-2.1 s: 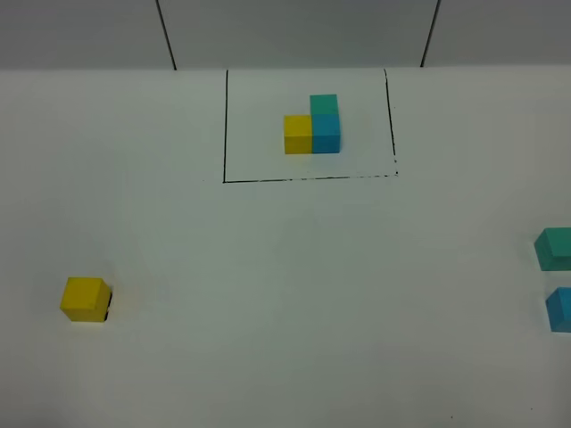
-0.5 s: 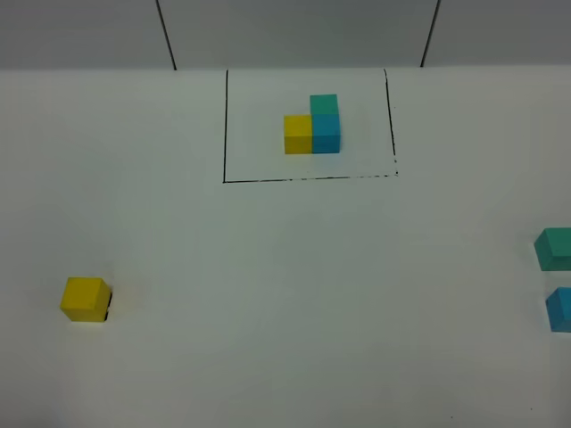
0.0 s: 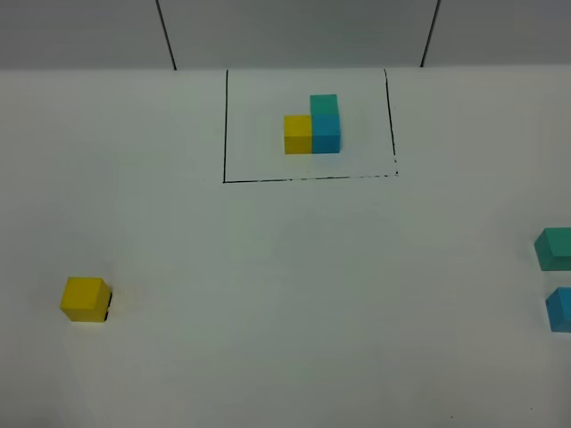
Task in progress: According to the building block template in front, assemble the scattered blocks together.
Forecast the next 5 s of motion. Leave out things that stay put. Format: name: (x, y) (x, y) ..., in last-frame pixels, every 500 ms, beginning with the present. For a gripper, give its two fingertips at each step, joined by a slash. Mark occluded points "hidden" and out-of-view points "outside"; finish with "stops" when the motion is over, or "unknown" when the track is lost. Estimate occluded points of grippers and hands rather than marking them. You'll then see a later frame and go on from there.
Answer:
green cube: (557, 249) (557, 249) (557, 249) (557, 249) (557, 249) (557, 249) (558, 249) (543, 243) (449, 222) (365, 214) (330, 210)
right gripper: outside outside outside outside (531, 243)/(569, 237) (528, 254)/(569, 245) (531, 262)/(569, 251) (536, 259)/(555, 240) (455, 241)/(464, 214) (377, 231)/(374, 204) (341, 226)/(338, 199)

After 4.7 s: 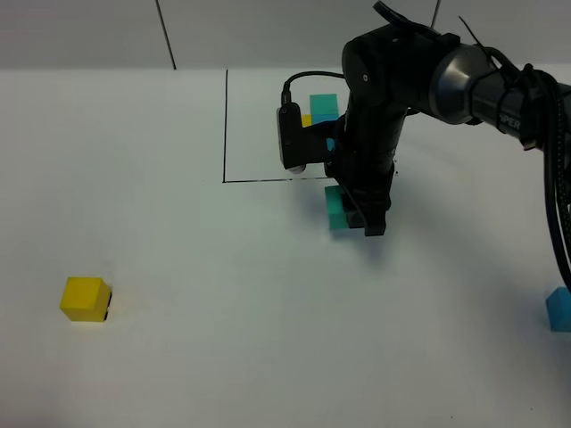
green cube: (342, 208) (325, 211) stops
right gripper: (353, 224)/(350, 197) (336, 226)/(332, 200) (337, 226)/(335, 200) (335, 227)/(334, 200) (335, 227)/(334, 201) (335, 227)/(335, 201) (342, 227)/(338, 191) (353, 223)/(351, 172) (451, 222)/(534, 200) (535, 292)/(569, 287) (538, 308)/(569, 301)

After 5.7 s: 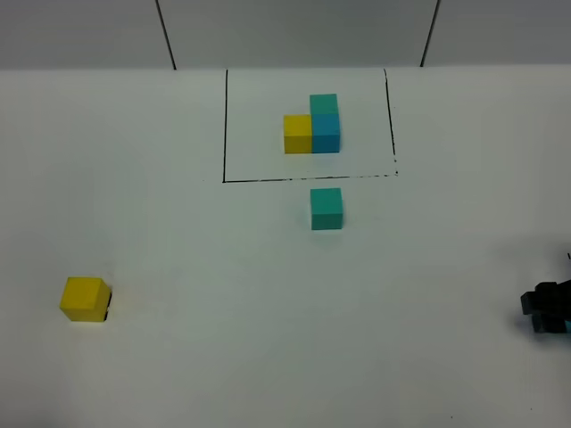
blue cube: (567, 309) (538, 307) (449, 289) (332, 269) (320, 255) (323, 249) (327, 244) (329, 239) stops
right gripper: (541, 329)/(569, 321) (522, 318)/(556, 314) (431, 300)/(479, 298) (311, 279)/(354, 276) (301, 266)/(341, 263) (304, 261)/(344, 258) (308, 256)/(347, 253) (310, 251)/(349, 249) stops

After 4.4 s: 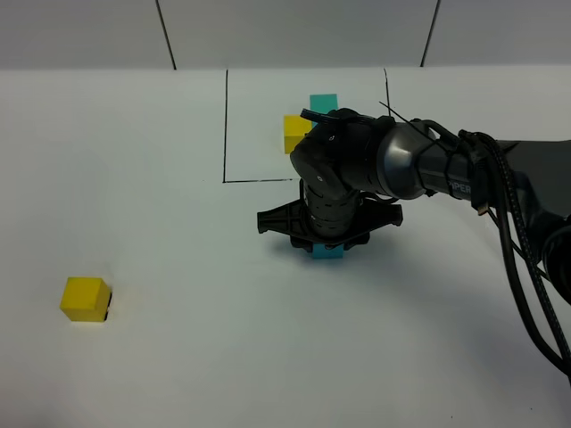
right gripper: (309, 250)/(347, 248) (308, 251)/(347, 249) (309, 251)/(347, 248) (314, 233)/(371, 226) (319, 215)/(395, 205) (350, 201)/(434, 188) (485, 201)/(532, 191) (555, 226)/(569, 218) outside outside outside

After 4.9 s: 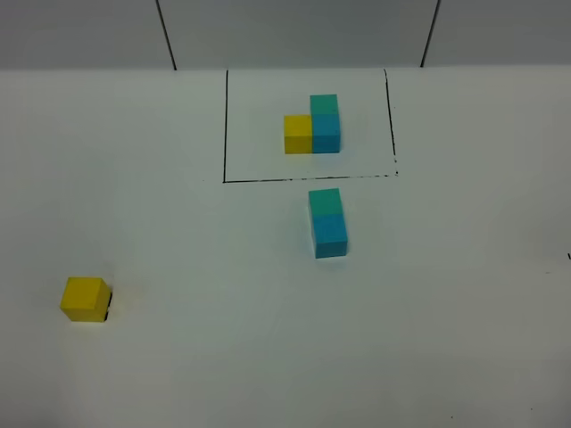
left gripper: outside outside outside outside outside outside outside outside outside (33, 321)/(0, 312) (65, 308)/(0, 300)

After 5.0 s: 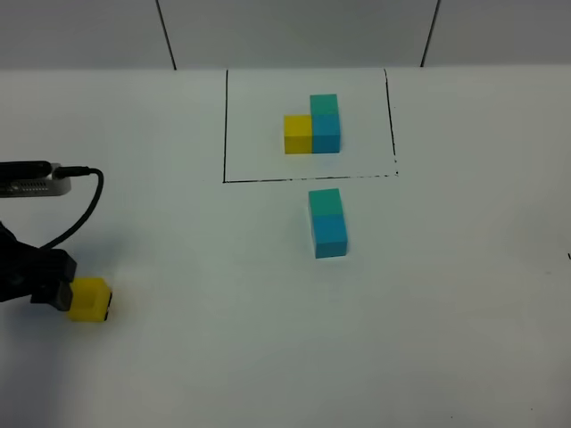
yellow cube: (86, 299) (86, 299) (86, 299) (86, 299) (86, 299) hidden hidden (135, 254) (205, 235) (242, 233) (264, 235)
left gripper: (65, 308)/(0, 300) (90, 313)/(18, 307) (103, 317)/(28, 312) (106, 320)/(32, 316) (107, 321)/(41, 319) (100, 319)/(50, 317) (93, 308)/(61, 298) (128, 274)/(117, 250) (196, 251)/(196, 225) (234, 248)/(236, 221) (256, 251)/(257, 224)

